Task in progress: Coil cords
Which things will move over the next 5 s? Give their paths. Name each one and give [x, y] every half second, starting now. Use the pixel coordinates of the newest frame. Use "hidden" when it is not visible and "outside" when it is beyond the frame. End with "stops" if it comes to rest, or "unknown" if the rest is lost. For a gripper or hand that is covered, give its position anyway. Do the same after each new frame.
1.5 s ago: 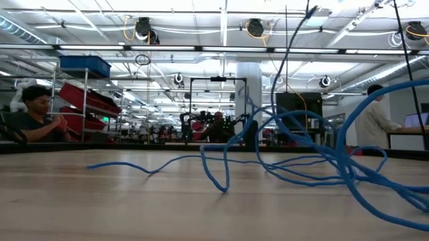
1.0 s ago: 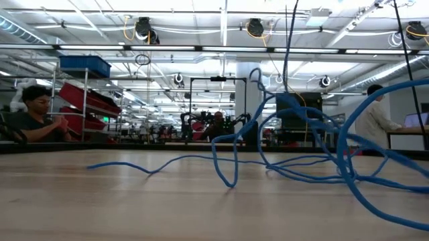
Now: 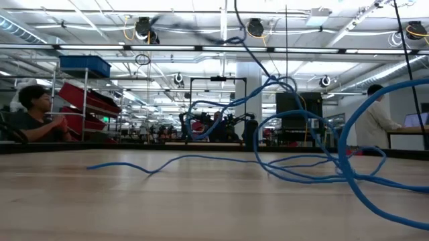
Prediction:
blue cord: [312, 135] [311, 141] [311, 146] [315, 131] [325, 130] stops

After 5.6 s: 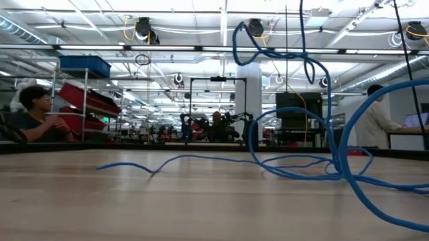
blue cord: [322, 129] [317, 127] [328, 127] [321, 141] [310, 141] [299, 130] [300, 131] [317, 137] [335, 140] [332, 132] [331, 130]

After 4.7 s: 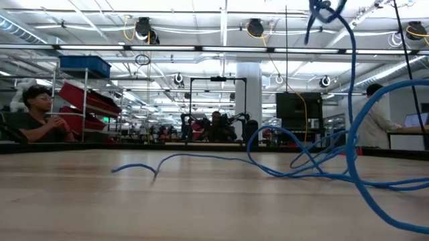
blue cord: [334, 133] [328, 127] [327, 129] [325, 131] [324, 131] [322, 129] [320, 126] [320, 125] [322, 129] [327, 140] [328, 144]

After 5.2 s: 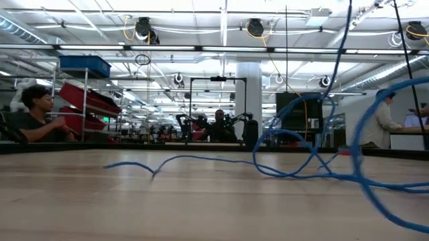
blue cord: [328, 145] [332, 146] [336, 146] [339, 145] [342, 142] [341, 144] [332, 146] [314, 142] [300, 141] [308, 144] [310, 146]

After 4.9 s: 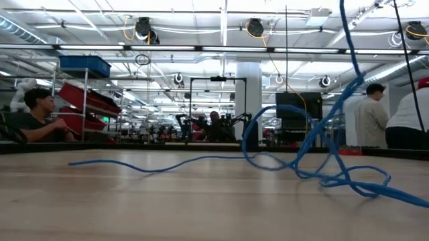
blue cord: [312, 146] [301, 146] [290, 146] [279, 146] [297, 152] [306, 143] [323, 127] [331, 131] [333, 128] [333, 126] [329, 125]

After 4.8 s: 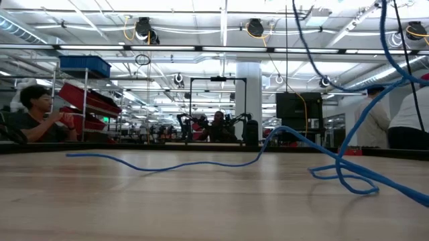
blue cord: [332, 125] [324, 124] [317, 122] [311, 124] [311, 131] [310, 139] [307, 125] [298, 131] [299, 139] [334, 153] [327, 140]

